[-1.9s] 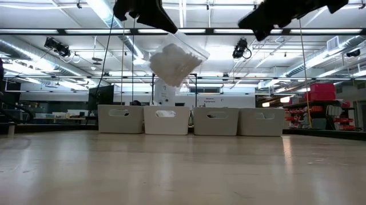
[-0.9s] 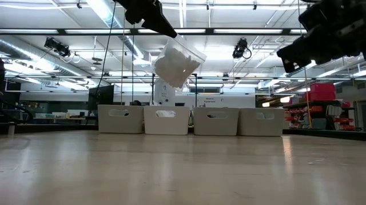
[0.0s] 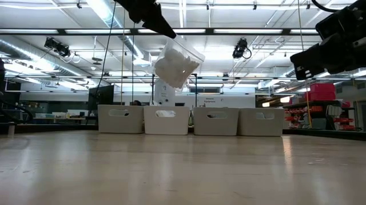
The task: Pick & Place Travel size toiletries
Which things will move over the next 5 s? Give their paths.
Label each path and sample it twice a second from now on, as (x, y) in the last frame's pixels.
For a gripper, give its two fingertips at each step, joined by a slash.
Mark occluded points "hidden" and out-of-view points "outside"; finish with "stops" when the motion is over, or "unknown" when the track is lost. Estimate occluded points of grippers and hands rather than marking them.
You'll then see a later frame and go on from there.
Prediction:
clear zip bag of cotton balls: (177, 63) (177, 63) (180, 58) (179, 59) (173, 74) (171, 91) (172, 95) (170, 104) (168, 109) (166, 113) (166, 115)
robot's left gripper: (175, 37)/(175, 37) (175, 37)/(175, 37) (176, 36)/(176, 36) (175, 37)/(175, 37) (172, 53)/(172, 53) (171, 75)/(171, 75) (177, 72)/(177, 72) (170, 86)/(170, 86) (166, 88)/(167, 88) (162, 89)/(171, 87) (164, 86)/(172, 84)

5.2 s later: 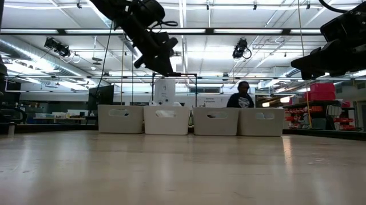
robot's left gripper: (168, 77)/(173, 76) (180, 67)/(182, 66) (173, 68)/(173, 68) (127, 75)/(127, 75) (96, 81)/(96, 81) (88, 85)/(88, 85) (88, 63)/(88, 63) (87, 46)/(87, 45) (87, 46)/(85, 45) (87, 46)/(85, 45) (87, 43)/(85, 42)

